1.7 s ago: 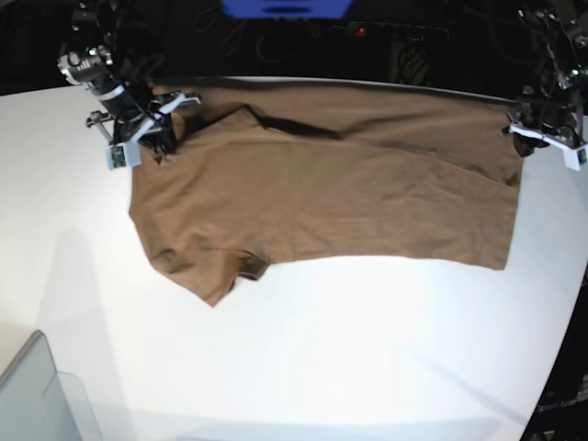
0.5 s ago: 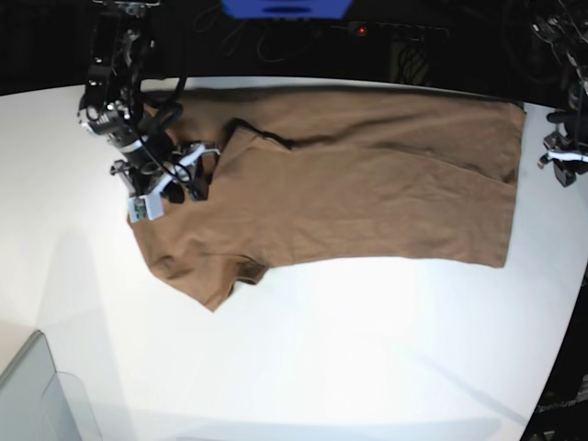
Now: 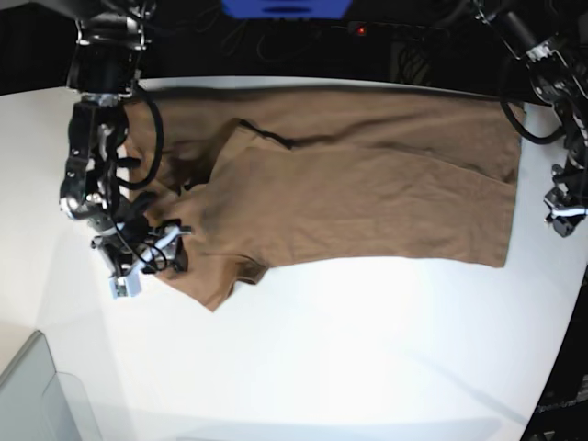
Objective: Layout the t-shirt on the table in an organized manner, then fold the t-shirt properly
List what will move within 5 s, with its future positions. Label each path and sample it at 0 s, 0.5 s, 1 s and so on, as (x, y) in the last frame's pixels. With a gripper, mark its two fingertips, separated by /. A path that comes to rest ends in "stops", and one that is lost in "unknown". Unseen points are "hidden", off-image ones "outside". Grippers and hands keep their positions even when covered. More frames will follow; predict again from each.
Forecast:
brown t-shirt: (317, 181) (317, 181) (317, 181) (317, 181) (316, 180) (313, 178) (312, 168) (315, 153) (317, 140) (317, 132) (317, 127)
robot's left gripper: (573, 222)/(561, 234) (533, 261)/(520, 271) (508, 257)/(493, 265) (508, 252)/(494, 260) (497, 254)/(496, 255) (497, 247)/(496, 247) (499, 232)/(498, 232) (523, 227)/(522, 227) (542, 207)/(541, 207) (538, 169)/(537, 169) (527, 144)/(526, 145)
robot's right gripper: (185, 263)/(159, 265) (172, 284)/(148, 284) (176, 270)/(155, 271) (171, 267)/(163, 267) (167, 266)/(164, 266) (164, 267)/(161, 268) (140, 225)/(136, 225) (128, 212)/(125, 212) (131, 172)/(128, 173) (136, 145)/(132, 146) (144, 121)/(141, 122)

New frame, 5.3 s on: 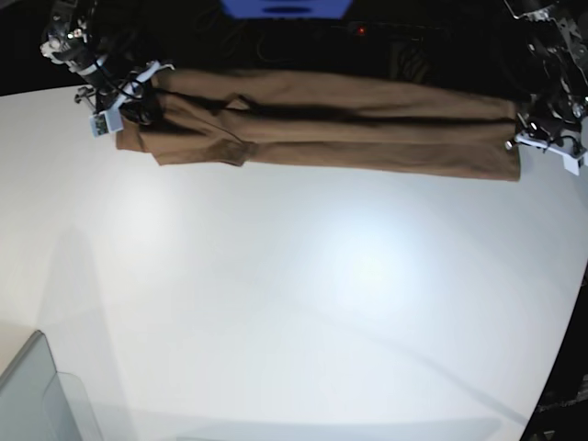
brown t-shirt: (317, 122) (320, 132) (322, 136) (326, 136) (326, 136) (322, 141) (318, 147) (314, 152) (303, 152) stops
robot's left gripper: (522, 139)/(521, 139) (534, 134)/(511, 148) (524, 137)/(497, 145) (544, 134)/(516, 142) (521, 134)/(495, 143) (516, 138)/(508, 141) (527, 176)/(523, 177) (430, 189)/(425, 189) (338, 177)/(332, 177) (344, 175)/(315, 171) (386, 186)/(377, 186)
robot's right gripper: (158, 114)/(155, 115) (161, 134)/(159, 134) (177, 149)/(174, 150) (177, 153)/(174, 154) (177, 153)/(174, 154) (177, 153)/(174, 154) (188, 152)/(185, 153) (204, 151)/(201, 152) stops

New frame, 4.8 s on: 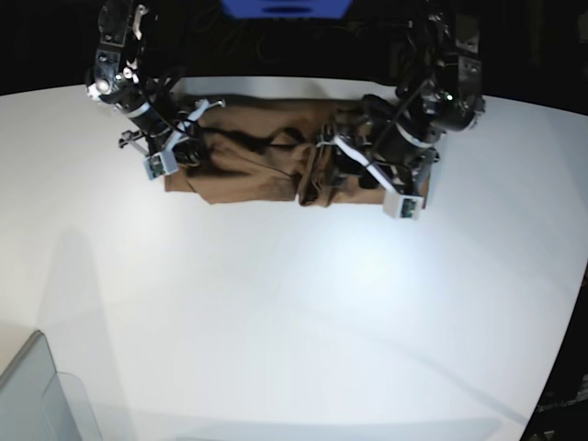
brown t-shirt: (300, 152) (299, 152) (298, 152) (296, 152) (294, 152) (294, 152) (287, 151) (288, 161) (317, 161) (340, 164) (348, 161)
robot's left gripper: (358, 183)/(329, 179) (331, 159)/(331, 159) (325, 168)/(325, 167) (422, 171)/(422, 171) (420, 173)/(420, 173) (416, 172)/(416, 172) (417, 177)/(416, 177) (465, 162)/(465, 162) (428, 158)/(428, 158) (422, 162)/(421, 162) (423, 162)/(423, 162)
robot's right gripper: (204, 151)/(201, 152) (204, 150)/(201, 151) (213, 148)/(194, 155) (186, 166)/(156, 172) (176, 161)/(148, 164) (203, 154)/(176, 159) (186, 153)/(183, 153) (184, 192)/(180, 193) (263, 174)/(259, 176) (342, 182)/(339, 185) (394, 146)/(391, 149)

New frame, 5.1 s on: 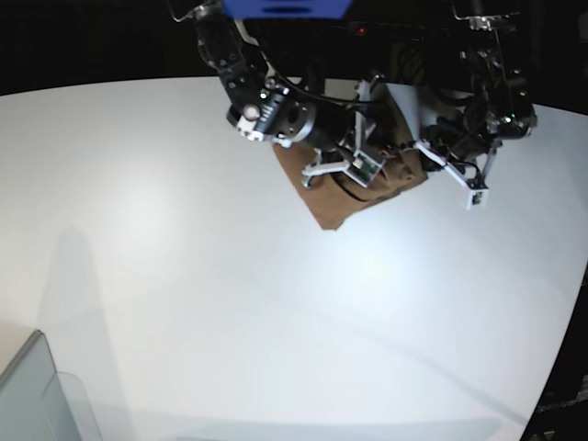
brown t-shirt: (349, 160) (349, 160) (351, 155) (353, 155) (353, 155) (353, 155) (353, 155) (353, 155) (355, 163) (369, 164) (382, 165)
robot's left gripper: (424, 161)/(424, 161) (490, 141)/(490, 141) (492, 135)/(492, 135) (492, 129)/(491, 129) (484, 145)/(484, 145) (473, 131)/(451, 134) (431, 154)/(406, 157) (409, 155)/(392, 155) (396, 179)/(394, 179) (436, 181)/(435, 181) (445, 185)/(444, 185)
robot's right gripper: (395, 147)/(393, 150) (408, 134)/(386, 164) (449, 120)/(430, 157) (410, 141)/(385, 173) (419, 134)/(397, 168) (348, 182)/(319, 213) (330, 182)/(300, 210) (325, 181)/(295, 210) (320, 180)/(290, 209) (320, 182)/(290, 211) (320, 177)/(291, 205)

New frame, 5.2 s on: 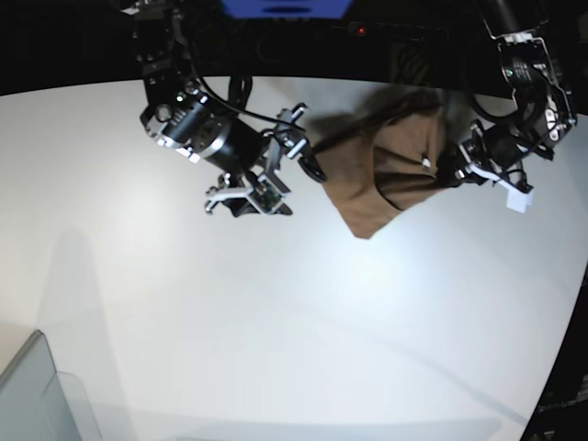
brown t-shirt: (385, 166) (386, 164) (386, 164) (379, 169) (372, 175) (348, 177) (317, 188) (274, 190) (235, 175) (227, 175) (226, 187)
robot's left gripper: (448, 179)/(443, 182) (469, 179)/(448, 189) (459, 133)/(437, 143) (431, 140)/(411, 153) (435, 148)/(413, 161) (399, 165)/(393, 167) (379, 201)/(372, 198) (293, 229)/(289, 222) (236, 222)/(235, 214) (222, 215)/(224, 207) (220, 247)/(221, 225)
robot's right gripper: (320, 176)/(292, 205) (321, 177)/(292, 205) (320, 181)/(291, 210) (321, 178)/(292, 207) (320, 178)/(291, 207) (317, 177)/(288, 206) (270, 183)/(239, 207) (191, 187)/(158, 202) (144, 176)/(110, 186) (145, 167)/(112, 174) (154, 169)/(120, 177)

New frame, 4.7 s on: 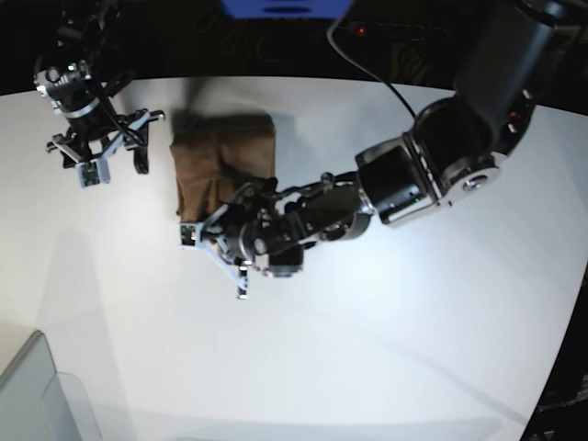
brown t-shirt: (225, 180) (226, 191) (226, 198) (228, 196) stops
robot's left gripper: (225, 230)/(226, 221) (227, 254)/(229, 232) (242, 331)/(235, 308) (478, 282)/(458, 270) (546, 217)/(526, 208) (558, 197)/(538, 190) (572, 180)/(553, 174) (586, 158)/(567, 154) (585, 151)/(565, 147) (577, 154)/(557, 150) (578, 152)/(558, 147)
robot's right gripper: (145, 168)/(112, 175) (153, 168)/(120, 176) (162, 168)/(128, 176) (203, 191)/(202, 192) (229, 167)/(227, 167) (211, 222)/(209, 222) (228, 225)/(227, 225) (226, 270)/(225, 271) (203, 280)/(202, 281) (244, 221)/(242, 222) (229, 236)/(228, 236)

